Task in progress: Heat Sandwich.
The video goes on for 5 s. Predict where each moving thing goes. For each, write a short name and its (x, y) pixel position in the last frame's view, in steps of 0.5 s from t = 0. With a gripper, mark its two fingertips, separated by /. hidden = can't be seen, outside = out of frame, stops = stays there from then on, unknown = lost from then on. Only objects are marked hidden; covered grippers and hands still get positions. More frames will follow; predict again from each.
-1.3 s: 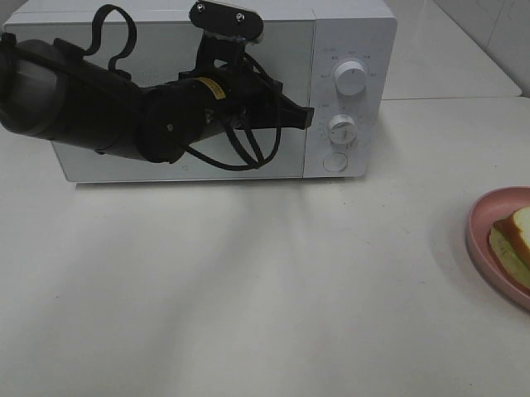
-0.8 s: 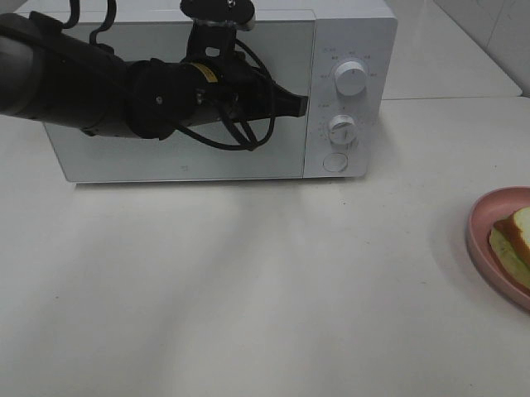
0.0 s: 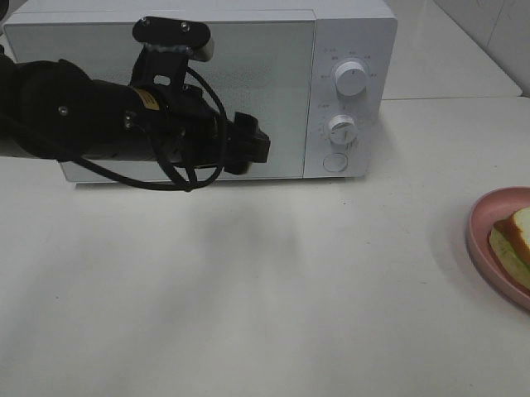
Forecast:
black robot gripper: (268, 144)/(265, 157) (232, 210)/(225, 222) (146, 227)/(137, 241) outside outside outside outside outside outside outside outside

